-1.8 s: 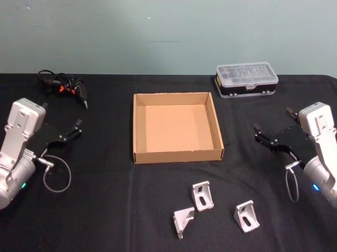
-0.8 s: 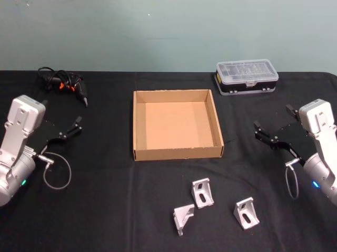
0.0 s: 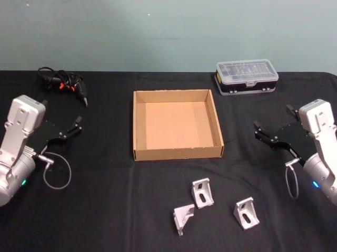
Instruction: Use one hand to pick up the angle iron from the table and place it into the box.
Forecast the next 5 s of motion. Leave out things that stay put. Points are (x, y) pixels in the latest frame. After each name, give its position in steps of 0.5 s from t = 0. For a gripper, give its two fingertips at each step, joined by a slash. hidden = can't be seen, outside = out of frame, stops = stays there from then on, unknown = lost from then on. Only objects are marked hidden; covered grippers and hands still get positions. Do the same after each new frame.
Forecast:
silver angle bracket: (247, 215) (247, 215) (247, 215) (247, 215) (247, 215) (247, 215) (247, 214) (247, 213) (247, 210) (247, 206) (216, 165)
robot's right gripper: (257, 125)/(288, 109) (265, 138)/(296, 120) (270, 198)/(298, 174) (252, 226)/(279, 201) (234, 225)/(263, 202) (226, 216)/(255, 196) (226, 210)/(256, 192) (226, 209)/(254, 192) (233, 205)/(247, 196) (233, 199)/(247, 190) (204, 158)/(218, 149)

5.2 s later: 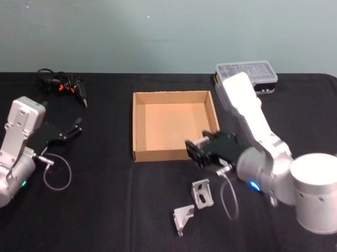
silver angle bracket: (203, 148) (187, 121) (186, 115) hidden (178, 119) stops
robot's right gripper: (189, 144)/(203, 135) (175, 119)/(189, 112) (175, 111)/(188, 106) (175, 110)/(188, 105) (170, 113)/(194, 102) (170, 114)/(198, 101) (187, 128)/(215, 113) (204, 159)/(226, 138) (206, 195)/(220, 167) (202, 198)/(216, 172) (199, 194)/(215, 169)

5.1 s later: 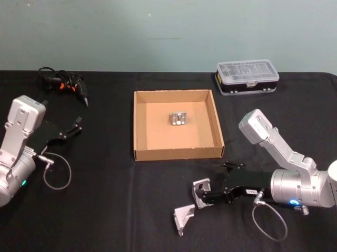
silver angle bracket: (203, 194) (202, 194) (202, 195) (202, 196) (200, 188) (201, 184) (197, 161) (194, 133) (193, 124) (195, 124) (199, 130)
robot's right gripper: (199, 194)/(215, 169) (200, 193)/(216, 169) (200, 192)/(215, 170) (203, 187)/(212, 174) (208, 182)/(210, 179) (209, 178)/(211, 175) (207, 154)/(209, 152) (202, 124)/(205, 122) (201, 117)/(204, 115) (201, 115)/(203, 114) (195, 117)/(207, 112)

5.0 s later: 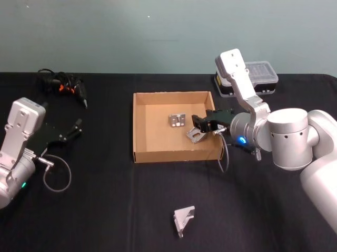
robot's right gripper: (195, 117)/(207, 112) (189, 120)/(213, 110) (188, 120)/(214, 108) (194, 131)/(220, 117) (203, 177)/(221, 149) (208, 226)/(212, 188) (200, 230)/(202, 192) (192, 232)/(194, 195) (187, 229)/(191, 193) (187, 225)/(192, 190) (187, 224)/(192, 191)

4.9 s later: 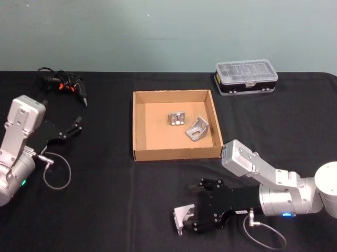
silver angle bracket: (183, 218) (183, 219) (181, 218) (179, 210) (175, 192) (165, 162) (155, 133) (152, 136) (150, 142) stops
robot's right gripper: (187, 225)/(192, 190) (187, 218)/(190, 196) (190, 210)/(191, 204) (191, 208)/(191, 205) (189, 182)/(190, 180) (178, 138)/(179, 136) (164, 127)/(166, 126) (164, 129)/(166, 127) (160, 132)/(168, 124) (154, 136)/(173, 119) (162, 135)/(184, 115)

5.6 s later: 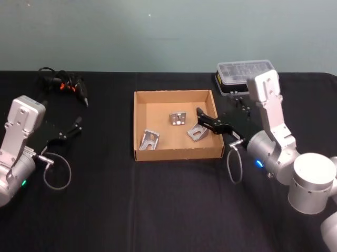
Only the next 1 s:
robot's right gripper: (199, 112)/(228, 99) (207, 112)/(236, 99) (206, 112)/(236, 99)

